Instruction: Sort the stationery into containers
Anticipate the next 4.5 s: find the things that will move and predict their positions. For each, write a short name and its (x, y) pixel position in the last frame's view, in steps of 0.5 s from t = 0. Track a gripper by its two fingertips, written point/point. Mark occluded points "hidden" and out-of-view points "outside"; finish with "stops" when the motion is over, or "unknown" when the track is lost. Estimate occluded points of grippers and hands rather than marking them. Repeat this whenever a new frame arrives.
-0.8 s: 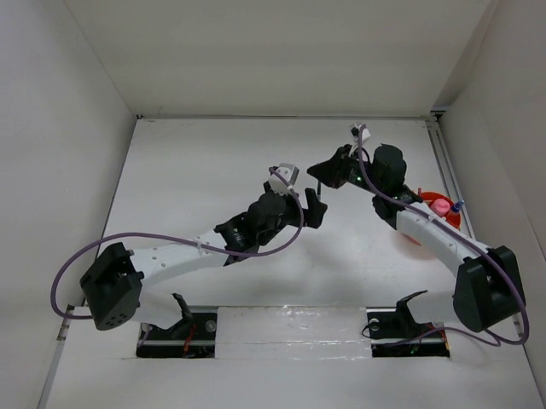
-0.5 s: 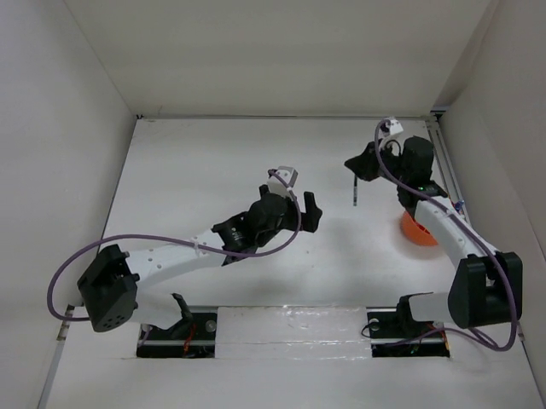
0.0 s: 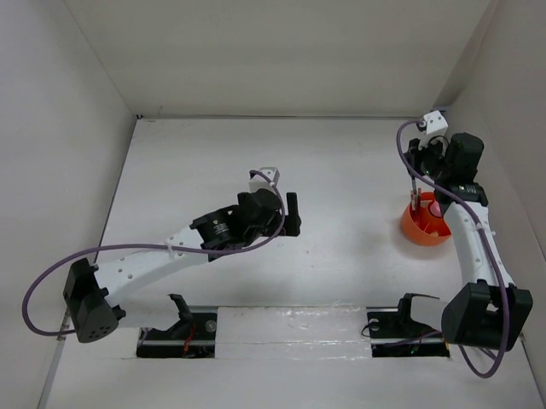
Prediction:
dark green pen: (414, 187) (413, 201) (413, 206) (413, 207) (412, 210) hidden (412, 210) stops
robot's left gripper: (267, 218)/(300, 220) (263, 222)/(294, 224) (268, 221)/(297, 226) (269, 220)/(299, 226) (268, 219)/(298, 224) (245, 204)/(279, 200) (189, 199)/(223, 186) (158, 225)/(187, 211) (153, 229)/(180, 216) unknown
robot's right gripper: (402, 155)/(405, 153) (406, 174)/(409, 173) (409, 174)/(413, 173) (410, 178)/(415, 177) (405, 176)/(416, 173) (362, 164)/(395, 154) (407, 206)/(444, 199) (428, 240)/(464, 230) (434, 244)/(470, 236) unknown

